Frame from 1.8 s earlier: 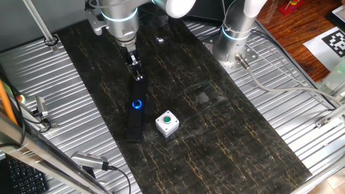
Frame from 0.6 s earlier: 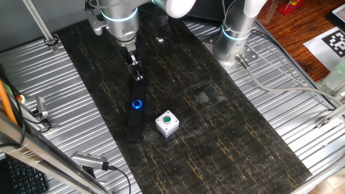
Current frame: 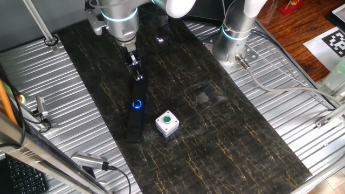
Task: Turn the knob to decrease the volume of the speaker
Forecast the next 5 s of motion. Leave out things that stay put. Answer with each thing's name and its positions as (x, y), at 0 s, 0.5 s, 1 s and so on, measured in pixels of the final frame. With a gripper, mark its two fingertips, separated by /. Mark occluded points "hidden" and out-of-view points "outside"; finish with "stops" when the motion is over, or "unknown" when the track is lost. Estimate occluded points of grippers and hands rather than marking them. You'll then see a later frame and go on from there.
gripper: (137, 79)/(127, 61) (137, 79)/(127, 61) (137, 78)/(127, 62) (135, 76)/(130, 68) (133, 72)/(133, 72) (133, 82)/(133, 82) (129, 95)/(129, 95) (130, 100)/(130, 100) (133, 103)/(129, 98) (135, 106)/(130, 100) (136, 107)/(132, 100)

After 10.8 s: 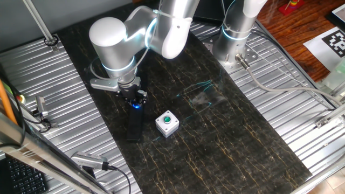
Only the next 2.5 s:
gripper: (139, 105)/(133, 104) (139, 105)/(133, 105) (139, 105)/(133, 105) (140, 104)/(131, 104) (139, 101)/(131, 100) (136, 96)/(136, 96)

